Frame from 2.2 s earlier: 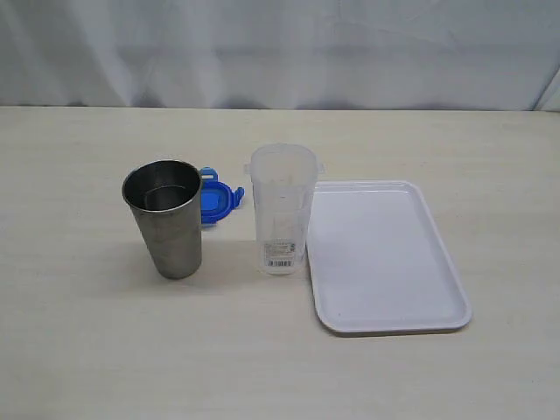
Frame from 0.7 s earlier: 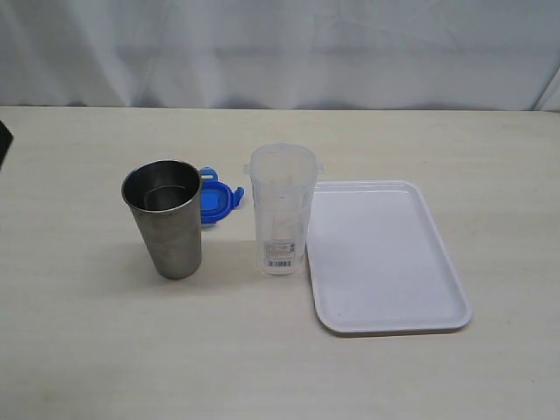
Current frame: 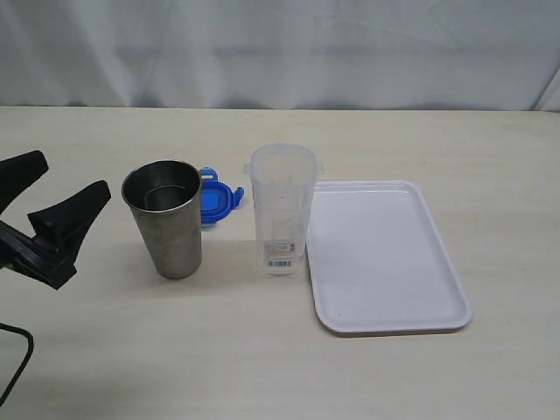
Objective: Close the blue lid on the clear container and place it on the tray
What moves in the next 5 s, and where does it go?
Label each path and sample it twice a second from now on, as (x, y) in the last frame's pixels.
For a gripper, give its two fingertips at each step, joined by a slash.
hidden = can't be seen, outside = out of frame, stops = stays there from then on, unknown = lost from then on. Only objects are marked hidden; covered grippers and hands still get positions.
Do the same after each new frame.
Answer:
robot's left gripper: (45, 156)/(104, 185) (55, 157)/(127, 200) (73, 190)/(139, 228) (110, 208)/(165, 244) (136, 208)/(183, 248) (153, 183)/(196, 228) (168, 178)/(211, 220) (166, 177)/(210, 219) (166, 177)/(210, 219) (174, 183)/(207, 216) (176, 185)/(208, 218)

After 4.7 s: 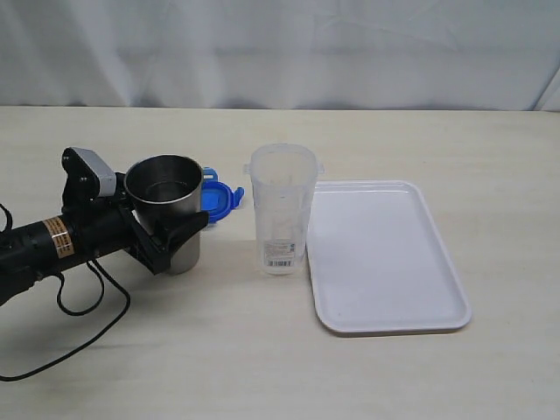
stainless steel cup: (168, 212) (169, 213) (166, 206) (160, 168) (162, 94) (211, 76) (235, 80) (234, 87) (235, 88) stops
robot's left gripper: (175, 184)/(207, 217) (176, 185)/(208, 218) (172, 175)/(205, 210) (165, 142)/(202, 176) (167, 64)/(206, 92) (213, 45)/(253, 77) (238, 49)/(274, 98) (238, 59)/(267, 115) (241, 58)/(265, 119) (244, 58)/(264, 122) (245, 57)/(263, 123)

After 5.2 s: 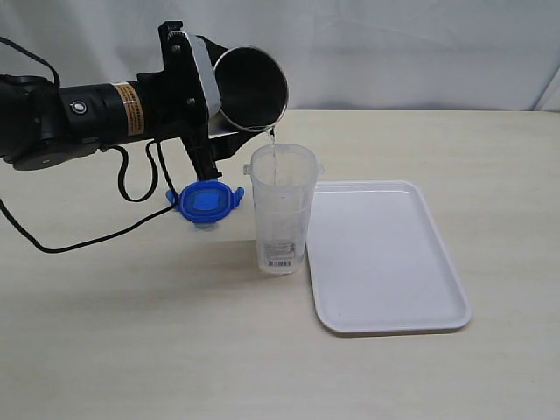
stainless steel cup: (239, 91) (239, 93) (240, 94) (240, 94) (240, 94) (240, 94) (238, 91) (206, 79) (117, 59) (105, 76) (114, 102)
robot's left gripper: (246, 57)/(262, 123) (245, 59)/(259, 125) (246, 59)/(258, 125) (246, 59)/(257, 125) (246, 59)/(257, 125) (246, 59)/(257, 125) (244, 60)/(260, 124) (202, 43)/(245, 84) (105, 35)/(158, 48) (86, 66)/(133, 74) (106, 76)/(148, 85)

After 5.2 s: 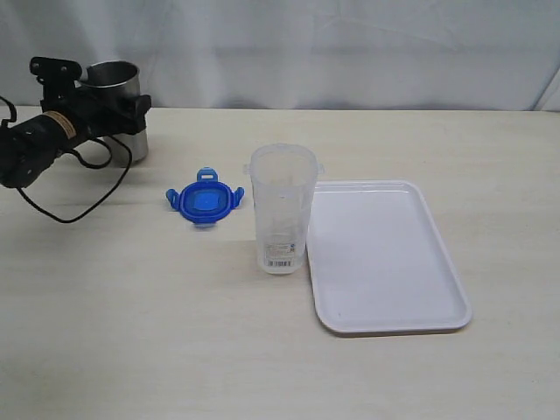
robot's left gripper: (108, 89)/(150, 98) (120, 95)/(159, 106) (118, 95)/(158, 106) (118, 96)/(158, 106) (121, 98)/(163, 110) (109, 109)/(161, 122) (107, 109)/(159, 124) (106, 127)/(158, 144) (88, 135)/(145, 149) (94, 159)/(150, 169) (114, 214)/(163, 212)

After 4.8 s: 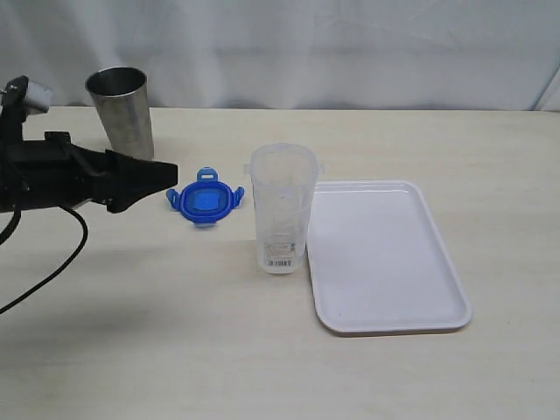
robot's left gripper: (135, 166)/(177, 175) (138, 199)/(155, 201) (145, 166)/(155, 169) (96, 153)/(109, 159) (140, 189)/(168, 195) (160, 198)/(186, 196) (159, 195)/(184, 193) (159, 193)/(184, 190) (177, 189)/(192, 188) (178, 196)/(193, 195) (179, 197)/(193, 195)

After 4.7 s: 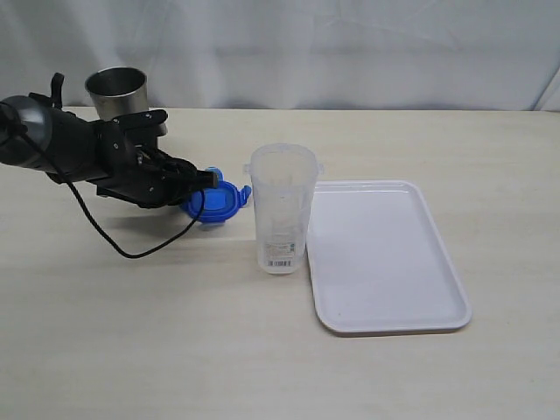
blue lid with tabs: (213, 199) (215, 198) (207, 208) (182, 197) (201, 152) (231, 98) (263, 74) (292, 88) (287, 90) (295, 96) (303, 103)
robot's left gripper: (178, 195)/(193, 194) (180, 195)/(192, 194) (184, 196)/(186, 196) (171, 170)/(173, 171) (154, 109)/(156, 110) (181, 43)/(183, 45) (268, 41)/(269, 45) (291, 56)/(292, 59) (274, 55)/(274, 59) (277, 58)/(277, 62) (282, 72)/(283, 75)

